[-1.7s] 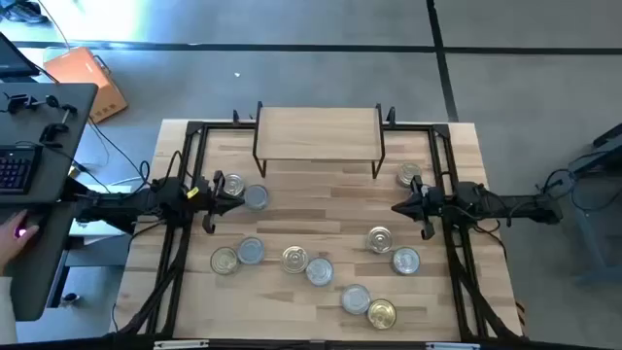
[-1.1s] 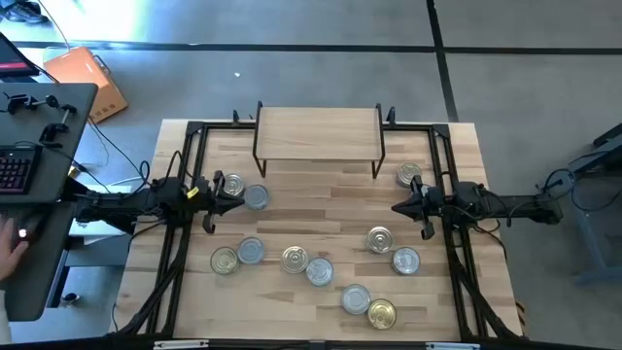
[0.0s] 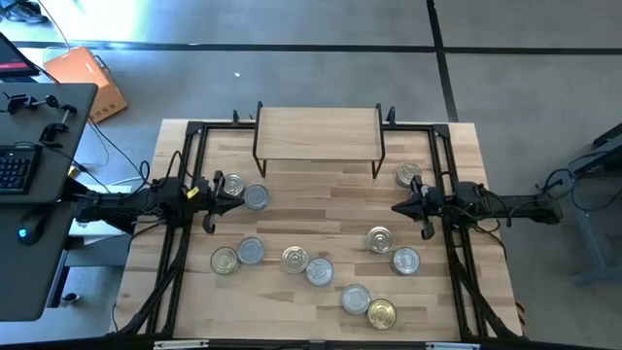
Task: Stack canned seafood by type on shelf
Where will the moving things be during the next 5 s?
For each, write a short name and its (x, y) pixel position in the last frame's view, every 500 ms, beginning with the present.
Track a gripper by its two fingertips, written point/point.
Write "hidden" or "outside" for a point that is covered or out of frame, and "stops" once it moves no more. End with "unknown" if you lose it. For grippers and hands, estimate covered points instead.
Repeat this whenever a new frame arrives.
silver pull-tab can: (379, 240) (379, 240) (379, 240) (379, 240) (379, 240) (379, 240) (378, 239) (369, 229) (360, 230) (354, 235) (352, 237)
robot's right gripper: (392, 208)/(392, 208) (408, 189)/(408, 189) (388, 190)/(388, 190) (386, 189)/(386, 189) (372, 220)/(372, 218) (376, 248)/(373, 231) (384, 256)/(381, 244) (371, 237)/(371, 236) (361, 244)/(361, 243) (358, 245)/(358, 245) (353, 251)/(352, 248)

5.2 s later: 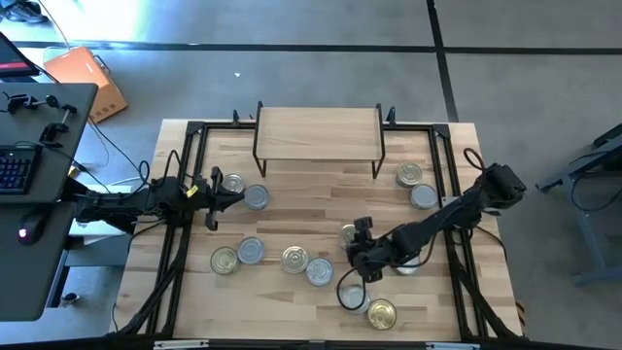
silver pull-tab can: (351, 237) (351, 234) (350, 227) (348, 227) (345, 227) (343, 227) (342, 227) (339, 226) (332, 222) (327, 219) (322, 216)
robot's left gripper: (245, 197)/(245, 197) (245, 197)/(245, 197) (245, 196)/(245, 196) (245, 197)/(245, 197) (245, 197)/(245, 197) (245, 197)/(245, 197) (248, 203)/(248, 203) (259, 211)/(259, 211) (272, 216)/(272, 216) (289, 217)/(289, 217) (306, 217)/(306, 217)
robot's right gripper: (353, 254)/(351, 244) (354, 249)/(353, 238) (352, 238)/(352, 238) (348, 238)/(348, 238) (344, 232)/(344, 232) (347, 231)/(347, 229) (362, 236)/(363, 214) (344, 240)/(348, 217) (332, 234)/(336, 212) (327, 232)/(331, 211) (319, 230)/(323, 209)

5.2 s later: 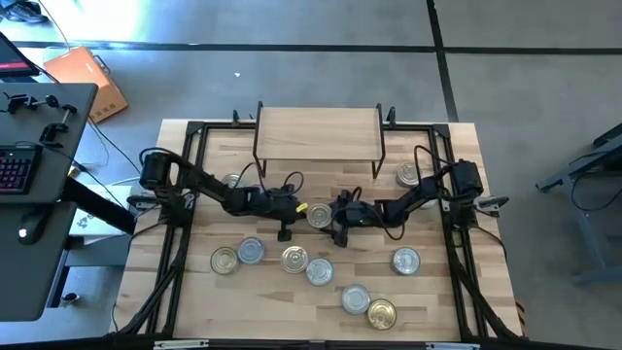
silver pull-tab can: (320, 216) (320, 216) (320, 216) (321, 213) (317, 211) (314, 211) (320, 213) (334, 152) (351, 130) stops
robot's left gripper: (308, 217)/(308, 217) (308, 216)/(308, 216) (303, 212)/(303, 212) (304, 217)/(304, 217) (309, 218)/(309, 218) (306, 219)/(306, 219) (288, 205)/(288, 205) (291, 207)/(291, 207) (296, 208)/(296, 208) (296, 208)/(296, 208) (300, 200)/(300, 200)
robot's right gripper: (319, 228)/(323, 208) (321, 228)/(325, 210) (329, 228)/(333, 214) (330, 225)/(334, 203) (317, 224)/(319, 201) (315, 226)/(318, 206) (319, 224)/(325, 204) (333, 159)/(349, 144) (341, 141)/(362, 131) (346, 138)/(368, 130) (348, 148)/(368, 138)

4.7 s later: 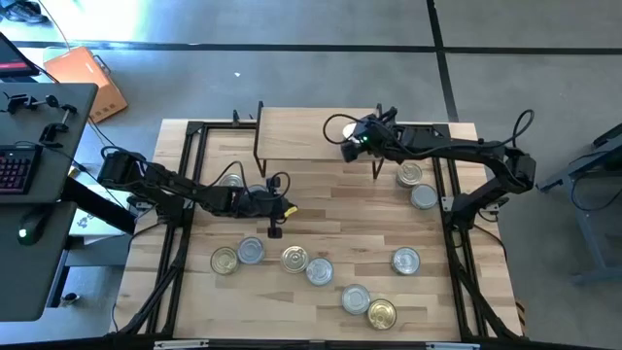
silver pull-tab can: (354, 134) (353, 134) (353, 134) (353, 134) (350, 133) (350, 133) (353, 130) (358, 126) (362, 123) stops
robot's left gripper: (297, 206)/(297, 206) (303, 181)/(303, 181) (329, 143)/(329, 143) (346, 138)/(346, 138) (342, 135)/(342, 135) (345, 125)/(345, 125) (305, 118)/(305, 118) (284, 128)/(284, 128) (282, 133)/(282, 133) (284, 148)/(284, 148) (285, 153)/(285, 153)
robot's right gripper: (347, 144)/(368, 134) (346, 149)/(366, 136) (344, 149)/(363, 136) (344, 151)/(362, 136) (348, 152)/(367, 138) (351, 149)/(370, 133) (341, 138)/(351, 128) (352, 128)/(358, 124) (354, 119)/(360, 115) (362, 121)/(368, 117) (366, 109)/(373, 106)

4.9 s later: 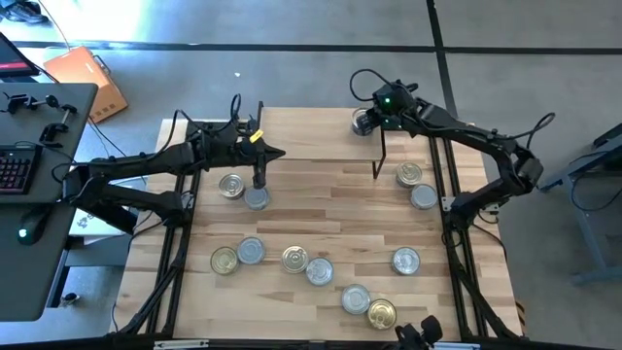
blue-grey plain-top can: (251, 251) (251, 251) (251, 251) (252, 251) (263, 244) (275, 233) (291, 223) (303, 215) (311, 209) stops
robot's left gripper: (285, 153)/(285, 153) (289, 175)/(289, 175) (284, 216)/(284, 216) (251, 228)/(251, 228) (276, 229)/(276, 229) (267, 223)/(267, 223) (278, 242)/(278, 242) (304, 224)/(304, 224) (296, 210)/(296, 210) (292, 213)/(292, 213) (301, 211)/(301, 211)
robot's right gripper: (366, 112)/(373, 109) (335, 157)/(336, 150) (331, 225)/(329, 216) (325, 226)/(326, 213) (322, 224)/(323, 211) (325, 212)/(329, 199) (326, 213)/(330, 200) (330, 219)/(333, 205) (322, 222)/(320, 209) (323, 209)/(324, 193) (317, 221)/(317, 199)

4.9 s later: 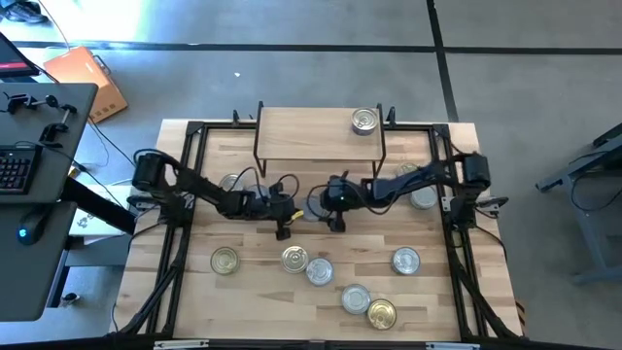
blue-grey plain-top can: (313, 209) (313, 210) (314, 212) (316, 201) (326, 149) (326, 140) (327, 139) (327, 135) (326, 133) (325, 128) (325, 125)
robot's left gripper: (300, 211)/(300, 211) (303, 211)/(303, 211) (287, 208)/(287, 208) (280, 210)/(280, 210) (298, 192)/(298, 192) (319, 148)/(319, 148) (320, 139)/(320, 139) (320, 125)/(320, 125) (321, 124)/(321, 124) (321, 131)/(321, 131) (322, 131)/(322, 131)
robot's right gripper: (319, 221)/(319, 199) (314, 221)/(315, 201) (311, 224)/(314, 204) (316, 220)/(320, 198) (325, 161)/(333, 141) (324, 155)/(334, 135) (326, 155)/(336, 134) (331, 161)/(338, 138) (331, 160)/(336, 143) (334, 138)/(344, 125) (330, 135)/(339, 120)

